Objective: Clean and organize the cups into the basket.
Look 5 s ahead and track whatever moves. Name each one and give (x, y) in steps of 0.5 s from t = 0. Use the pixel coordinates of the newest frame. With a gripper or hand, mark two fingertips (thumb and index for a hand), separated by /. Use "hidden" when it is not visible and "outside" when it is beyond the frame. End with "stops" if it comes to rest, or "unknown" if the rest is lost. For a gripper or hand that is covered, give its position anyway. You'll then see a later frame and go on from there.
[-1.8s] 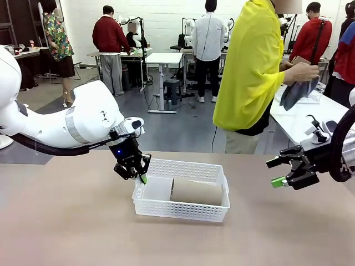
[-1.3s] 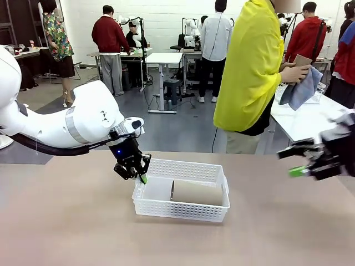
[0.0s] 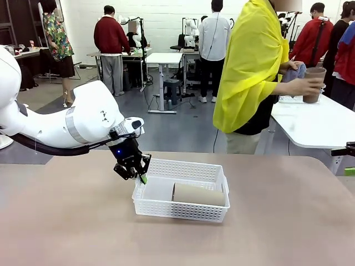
brown cup: (313, 85) (297, 126) (282, 167) (275, 183) (275, 183) (275, 183) (275, 183) (275, 183) (275, 183) (274, 182) (271, 181)
blue-grey cloth: (293, 75) (294, 79) (295, 82) (296, 82) (296, 80) (292, 76) (293, 72) (295, 69) (299, 71) (301, 72) (303, 73)
hand on the right: (308, 79)/(323, 80) (291, 115)/(298, 125) (273, 151)/(273, 170) (281, 139)/(281, 154) (298, 101)/(301, 107) (286, 90)/(285, 98) (294, 81)/(294, 88) (299, 76)/(300, 82) (300, 78)/(299, 85) (303, 72)/(303, 78) (305, 64)/(307, 66)
hand on the left: (297, 68)/(302, 63) (298, 69)/(304, 65) (300, 71)/(306, 66) (300, 70)/(306, 66) (299, 68)/(303, 64) (292, 66)/(297, 62) (293, 63)/(297, 59) (295, 61)/(298, 57) (299, 62)/(300, 57) (301, 62)/(303, 58) (302, 63)/(304, 59)
robot's right gripper: (333, 154)/(344, 172) (333, 154)/(345, 172) (333, 154)/(345, 172) (333, 155)/(344, 172) (323, 169)/(332, 185) (304, 174)/(311, 191) (284, 176)/(290, 192) (279, 179)/(286, 195) (278, 180)/(284, 196) (266, 180)/(273, 196) (260, 185)/(262, 190)

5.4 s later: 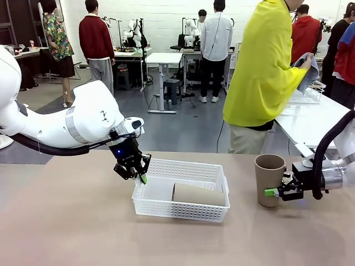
brown cup: (270, 180) (241, 141) (214, 140) (201, 153) (200, 166) (199, 166) (197, 179) stops
blue-grey cloth: (307, 72) (298, 66) (305, 75) hidden hidden hidden hidden hidden (310, 87) (311, 83) (312, 80)
hand on the right: (308, 58)/(312, 55) outside outside outside outside outside outside outside outside outside (308, 60)/(311, 64)
robot's right gripper: (258, 179)/(264, 192) (237, 143)/(238, 155) (215, 145)/(211, 157) (199, 158)/(196, 171) (201, 167)/(203, 180) (199, 166)/(201, 178) (197, 166)/(199, 180) (196, 164)/(199, 179) (205, 149)/(211, 165) (287, 159)/(299, 183) (325, 168)/(339, 190)

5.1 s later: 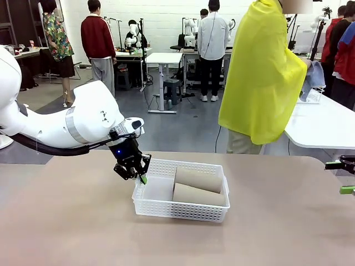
mint green cup: hidden hidden (301, 69) (304, 92) (309, 130) (279, 171) (279, 177) stops
blue-grey cloth: (312, 79) (306, 85) (299, 93) (296, 93) (297, 90) (294, 93) (295, 93) (295, 83) (289, 84) (286, 84) (288, 82)
hand on the right: (308, 60)/(311, 64) (311, 64)/(314, 69) (304, 68)/(311, 71) (299, 87)/(309, 93) (298, 118)/(308, 131) (269, 155)/(267, 175) (268, 164)/(265, 183) (294, 108)/(298, 115) (296, 82)/(299, 87) (294, 70)/(295, 76) (300, 63)/(302, 67)
hand on the left: outside outside (298, 63)/(300, 65) (301, 66)/(303, 67) (305, 73)/(307, 70) (306, 73)/(308, 71) (307, 73)/(310, 71) (301, 68)/(305, 66) (295, 66)/(299, 64) (290, 63)/(294, 62) (288, 61)/(292, 60)
robot's right gripper: (327, 168)/(340, 190) (326, 168)/(340, 190) (327, 168)/(340, 190) (327, 168)/(340, 190) (327, 168)/(340, 190) (327, 168)/(340, 190) (325, 168)/(338, 189) (308, 173)/(314, 192) (294, 183)/(300, 202) (285, 179)/(291, 196) (282, 177)/(288, 193)

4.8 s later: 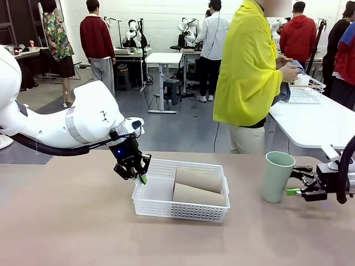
mint green cup: (277, 176) (277, 176) (274, 175) (270, 172) (268, 172) (266, 171) (259, 162) (248, 146) (237, 130) (217, 156) (204, 163)
blue-grey cloth: (288, 82) (287, 81) (297, 89) (313, 91) (323, 96) (319, 113) (319, 120) (321, 120) (323, 120) (322, 120) (319, 119)
hand on the right: (297, 66)/(300, 71) (305, 59)/(306, 60) (322, 53)/(326, 54) (342, 54)/(345, 56) (348, 73)/(349, 78) (334, 101)/(336, 106) outside outside outside outside outside
hand on the left: (289, 60)/(293, 59) (286, 61)/(290, 60) (293, 63)/(297, 62) outside (316, 60)/(321, 58) outside outside outside outside outside outside
robot's right gripper: (282, 177)/(287, 192) (282, 177)/(288, 193) (280, 175)/(283, 191) (271, 179)/(272, 193) (265, 177)/(266, 191) (257, 174)/(259, 185) (255, 177)/(256, 182) (252, 157)/(256, 169) (239, 137)/(239, 151) (221, 160)/(222, 176) (208, 165)/(210, 181)

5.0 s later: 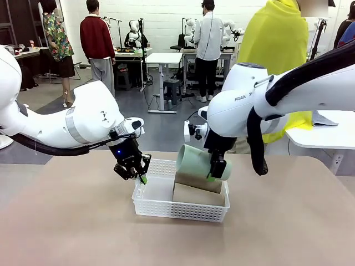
mint green cup: (204, 163) (206, 169) (209, 175) (207, 177) (203, 177) (202, 177) stops
robot's right gripper: (208, 165)/(210, 181) (205, 170)/(206, 186) (211, 167)/(212, 185) (209, 168)/(210, 186) (202, 169)/(205, 187) (199, 170)/(203, 187) (196, 161)/(200, 179) (213, 143)/(220, 163) (306, 149)/(324, 171) (352, 151)/outside (354, 152)/outside

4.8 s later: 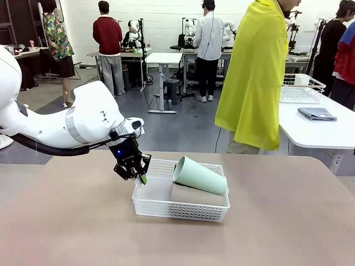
white plastic basket: (181, 191) (181, 191) (181, 191) (181, 191) (181, 191) (176, 189) (144, 181) (112, 174) (88, 171) (76, 171) (68, 172)
brown cup: (197, 198) (197, 198) (197, 198) (197, 198) (197, 198) (194, 197) (161, 190) (129, 183) (107, 180) (95, 179) (88, 179)
brown cup: (197, 180) (197, 180) (197, 180) (197, 180) (197, 180) (194, 179) (163, 173) (133, 168) (110, 165) (98, 165) (91, 165)
mint green cup: (200, 176) (200, 176) (200, 176) (200, 176) (200, 176) (196, 176) (165, 169) (135, 164) (112, 161) (101, 160) (93, 161)
robot's left gripper: (145, 183)/(144, 183) (145, 183)/(144, 183) (145, 183)/(144, 183) (145, 183)/(144, 183) (145, 183)/(144, 183) (142, 180)/(141, 181) (109, 161)/(108, 161) (79, 158)/(78, 158) (53, 152)/(52, 152) (44, 153)/(42, 153) (30, 160)/(28, 160)
robot's right gripper: outside (354, 151)/outside (354, 151)/outside (354, 151)/outside (354, 151)/outside outside outside outside outside outside outside

